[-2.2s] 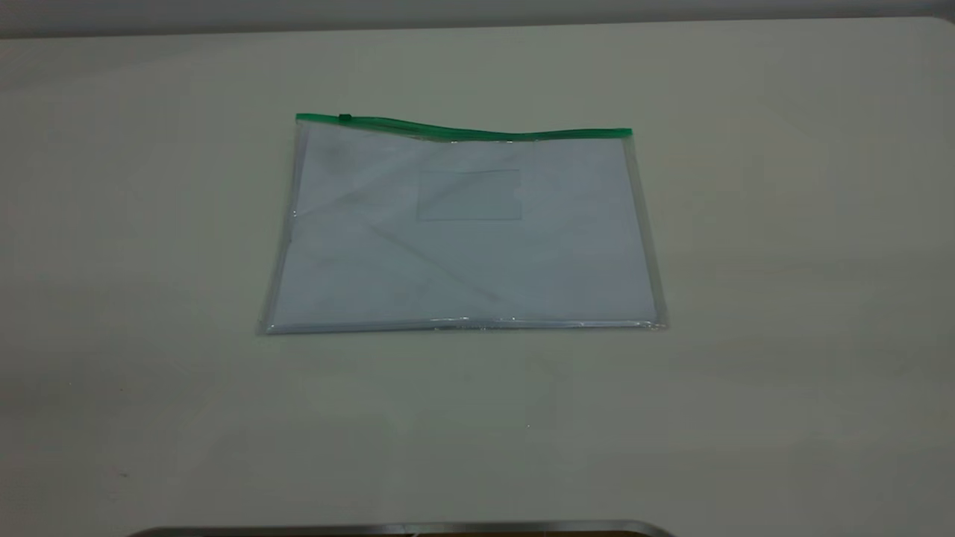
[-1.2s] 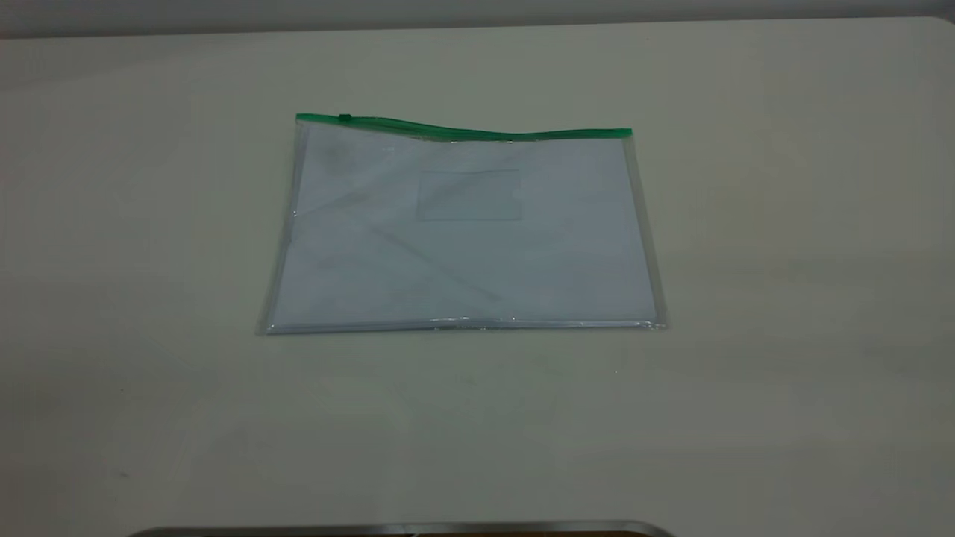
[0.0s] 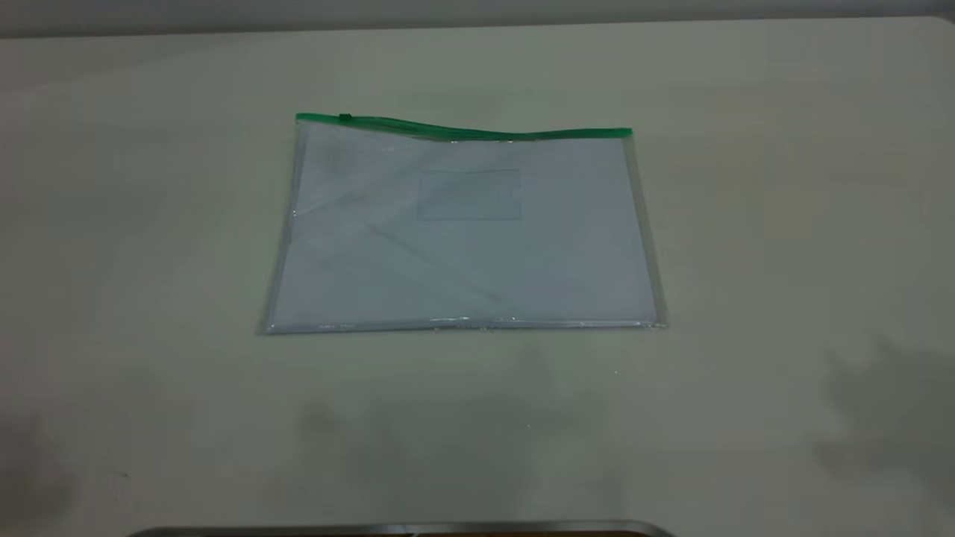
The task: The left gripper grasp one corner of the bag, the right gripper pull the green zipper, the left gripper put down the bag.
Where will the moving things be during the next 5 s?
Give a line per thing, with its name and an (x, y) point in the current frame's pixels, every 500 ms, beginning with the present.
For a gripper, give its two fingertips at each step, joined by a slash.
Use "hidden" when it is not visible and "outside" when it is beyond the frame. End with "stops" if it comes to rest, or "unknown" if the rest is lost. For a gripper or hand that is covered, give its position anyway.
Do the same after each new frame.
clear document bag with green zipper: (464, 228) (464, 228) (464, 228) (464, 228) (464, 228) (467, 228) (501, 241) (521, 241) stops
robot's left gripper: outside outside/(1, 25) (166, 95)/(211, 87) (264, 124)/(297, 111) (301, 157)/(331, 142) (328, 161)/(337, 157) (377, 159)/(380, 162) (403, 121)/(403, 123) (419, 122)/(418, 125) stops
robot's right gripper: outside outside outside outside outside (504, 7)/(543, 12) (462, 8)/(492, 8) outside (427, 48)/(447, 42) (426, 74)/(447, 70) (428, 73)/(442, 70)

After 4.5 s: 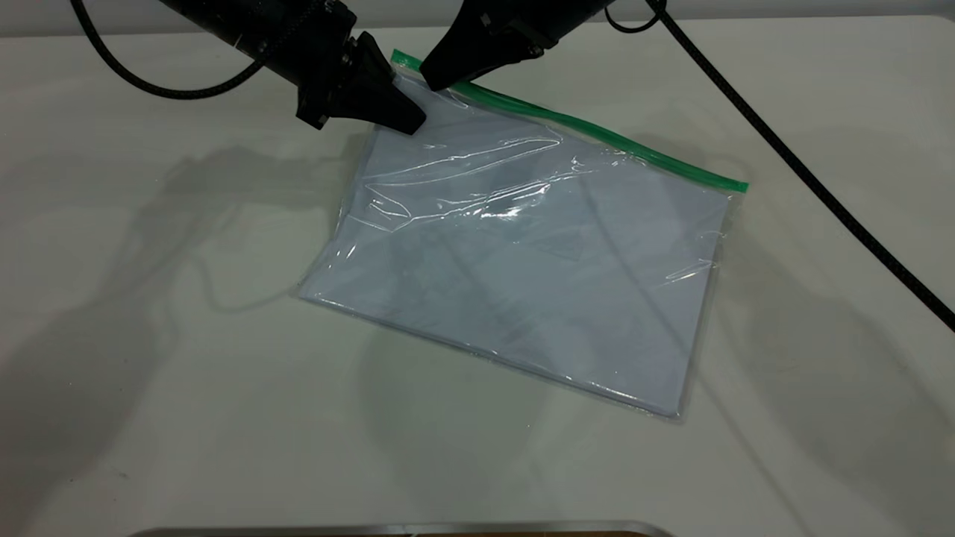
clear document bag with green zipper: (527, 243) (527, 243) (523, 240) (500, 223) (454, 192) (409, 159) (395, 137) (389, 133) (389, 136) (403, 162) (454, 205)
robot's left gripper: (421, 120)/(420, 123) (420, 119)/(420, 122) (421, 116)/(421, 119) (398, 85)/(398, 88) (368, 43)/(368, 45) outside/(321, 0) outside outside outside (353, 46)/(356, 47) (385, 37)/(401, 38)
robot's right gripper: (426, 73)/(447, 69) (427, 73)/(442, 70) (434, 72)/(435, 72) (428, 55)/(430, 55) (452, 46)/(453, 46) (478, 62)/(479, 61) (533, 59)/(534, 59) (583, 103)/(585, 102) (597, 108)/(599, 107) outside outside

